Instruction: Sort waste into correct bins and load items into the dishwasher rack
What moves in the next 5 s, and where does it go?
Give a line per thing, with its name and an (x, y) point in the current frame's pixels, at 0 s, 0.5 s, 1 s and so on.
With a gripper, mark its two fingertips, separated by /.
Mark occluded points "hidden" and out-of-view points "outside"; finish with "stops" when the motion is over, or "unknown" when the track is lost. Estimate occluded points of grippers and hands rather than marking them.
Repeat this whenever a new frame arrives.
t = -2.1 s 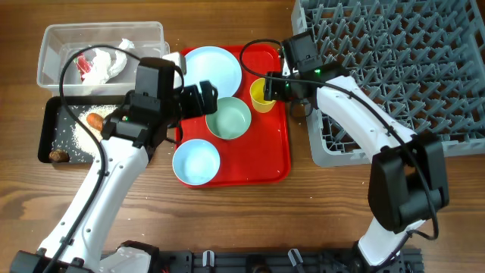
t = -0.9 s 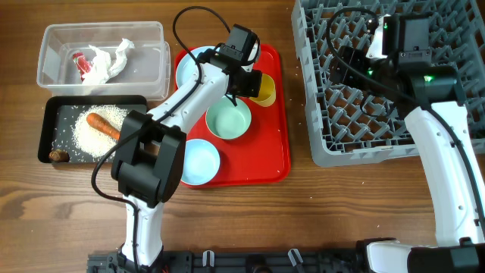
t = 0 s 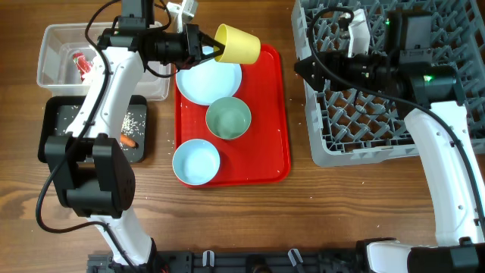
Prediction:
yellow cup: (237, 45) (239, 45) (249, 49) (262, 54) (297, 63) (363, 96) (367, 130) stops
robot's left gripper: (225, 49)/(225, 49) (226, 48)/(226, 47) (243, 54)/(243, 54) (247, 57)/(247, 57) (238, 64)/(243, 61) (207, 86)/(215, 83) (201, 86)/(209, 84) (197, 89)/(213, 84) (187, 101)/(204, 96) (179, 97)/(198, 93) (172, 94)/(206, 86)
robot's right gripper: (296, 67)/(323, 63) (279, 70)/(300, 58) (250, 68)/(264, 53) (251, 66)/(261, 54) (279, 65)/(292, 63) (357, 102)/(385, 110) (355, 115)/(383, 123) (304, 78)/(338, 78) (246, 97)/(277, 90) (242, 108)/(263, 104) (253, 114)/(254, 114)

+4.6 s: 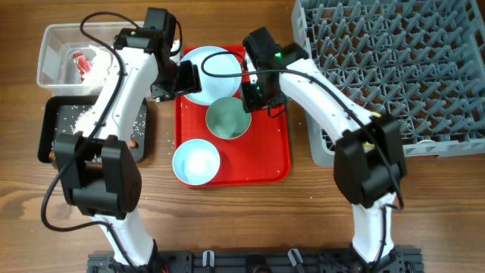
green bowl: (228, 118) hidden hidden hidden hidden (332, 47) (327, 54) hidden (327, 55) stops
robot's left gripper: (176, 96)/(200, 90) (172, 94)/(206, 86) (172, 94)/(206, 86) (171, 94)/(206, 85) (171, 94)/(206, 85) (171, 94)/(206, 85) (171, 94)/(206, 85) (171, 94)/(206, 85) (171, 94)/(206, 85) (143, 80)/(179, 71) (113, 70)/(151, 57)
robot's right gripper: (245, 109)/(260, 106) (254, 114)/(254, 114) (354, 26)/(354, 26) outside (357, 13)/(357, 13) (311, 47)/(332, 23) (306, 28)/(341, 8) (254, 82)/(285, 67) (224, 134)/(247, 122) (216, 142)/(238, 133) (216, 162)/(232, 148)

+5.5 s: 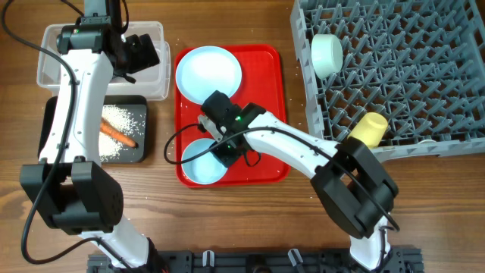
light blue bowl: (205, 161) (221, 154) (237, 132) (247, 117) hidden (404, 28) (399, 35) (382, 47) (368, 60) (364, 61) (364, 61)
robot's right gripper: (222, 158)/(228, 153) (235, 150)/(236, 150) (246, 142)/(246, 142) (333, 56)/(334, 56) (430, 15)/(431, 15) (420, 28)/(420, 28) (411, 30)/(411, 29) (379, 45)/(393, 36) (345, 46)/(373, 25) (272, 54)/(308, 33) (221, 79)/(252, 68)

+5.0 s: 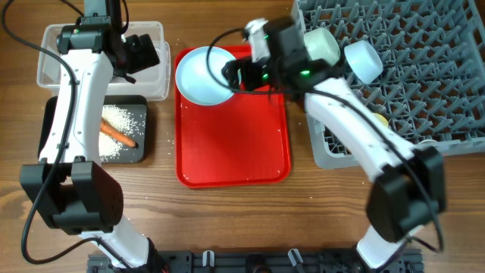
light blue plate: (208, 75) (208, 75) (214, 92) (222, 116) (298, 81) (379, 41) (412, 36) (409, 45) stops
robot's right gripper: (222, 74)/(254, 63) (231, 90)/(252, 83) (248, 102)/(260, 98) (253, 109)/(254, 109) (302, 57)/(303, 57) outside (457, 20)/(457, 20) (424, 23)/(470, 13) (427, 0)/(481, 4) (313, 32)/(352, 30) (275, 68)/(313, 60)

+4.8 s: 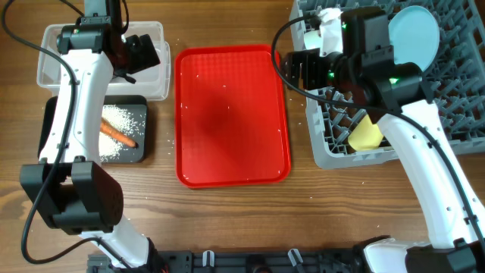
robot's left gripper: (114, 71)/(151, 58) (121, 77)/(157, 63) (121, 77)/(158, 63) (121, 77)/(158, 63) (121, 77)/(158, 63) (121, 77)/(158, 63) (121, 64)/(162, 52) (93, 81)/(138, 71) (111, 134)/(151, 129) (115, 140)/(154, 136) (123, 147)/(160, 142)
robot's right gripper: (281, 64)/(320, 57) (265, 75)/(302, 68) (271, 73)/(309, 74) (350, 92)/(399, 83) (338, 142)/(379, 135) stops

